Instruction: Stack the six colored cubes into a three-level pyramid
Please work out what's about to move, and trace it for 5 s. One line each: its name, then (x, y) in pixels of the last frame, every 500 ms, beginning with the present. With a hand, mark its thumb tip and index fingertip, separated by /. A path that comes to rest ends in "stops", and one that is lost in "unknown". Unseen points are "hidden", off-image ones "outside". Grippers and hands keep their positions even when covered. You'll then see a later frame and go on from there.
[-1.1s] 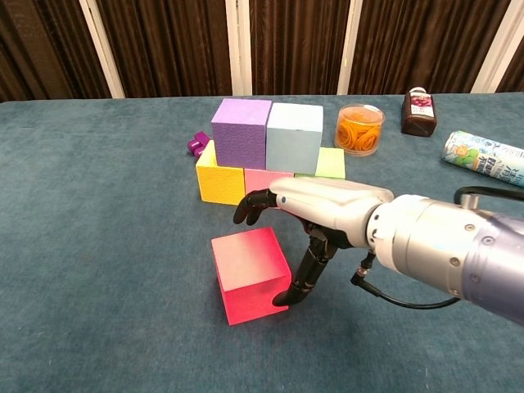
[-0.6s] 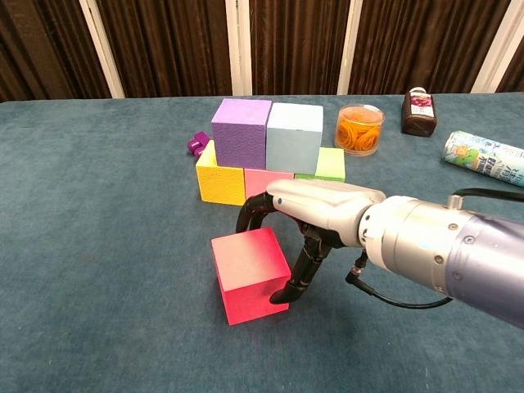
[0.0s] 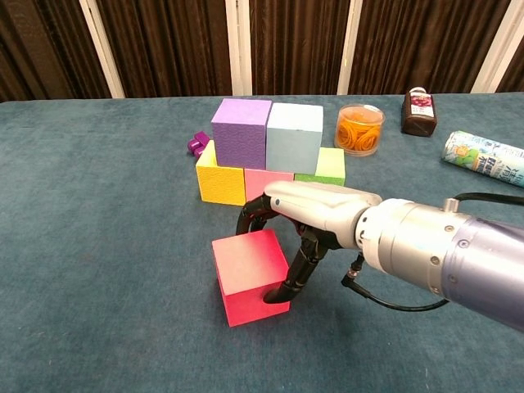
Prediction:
red cube: (251, 277) (257, 272) (356, 230) (490, 116) (439, 34) (302, 30) (267, 46) (267, 58) (264, 68) (257, 74) (256, 77)
five-fingered robot hand: (267, 299)/(240, 241) (271, 293)/(247, 234) (373, 251)/(344, 189) outside (433, 16)/(422, 0) (310, 26)/(307, 1) (272, 46)/(274, 8) (271, 58)/(275, 21) (268, 69)/(273, 33) (260, 76)/(265, 39) (259, 78)/(264, 41)

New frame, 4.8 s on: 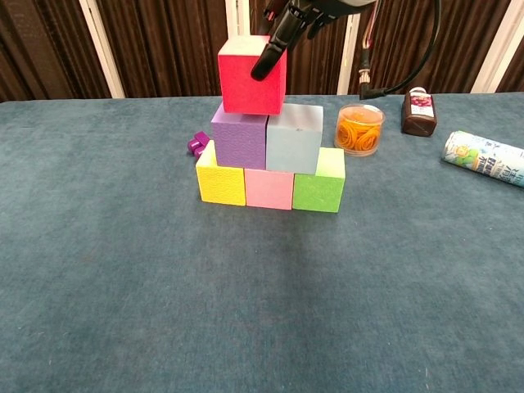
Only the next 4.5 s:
red cube: (253, 75) (260, 80) (265, 84) stops
five-fingered robot hand: (256, 76)/(262, 39) (264, 81)/(268, 44) (269, 84)/(273, 48) (269, 87)/(273, 49) (271, 89)/(272, 49) (273, 92)/(269, 45) (271, 88)/(265, 33) (378, 34)/(374, 6) outside outside

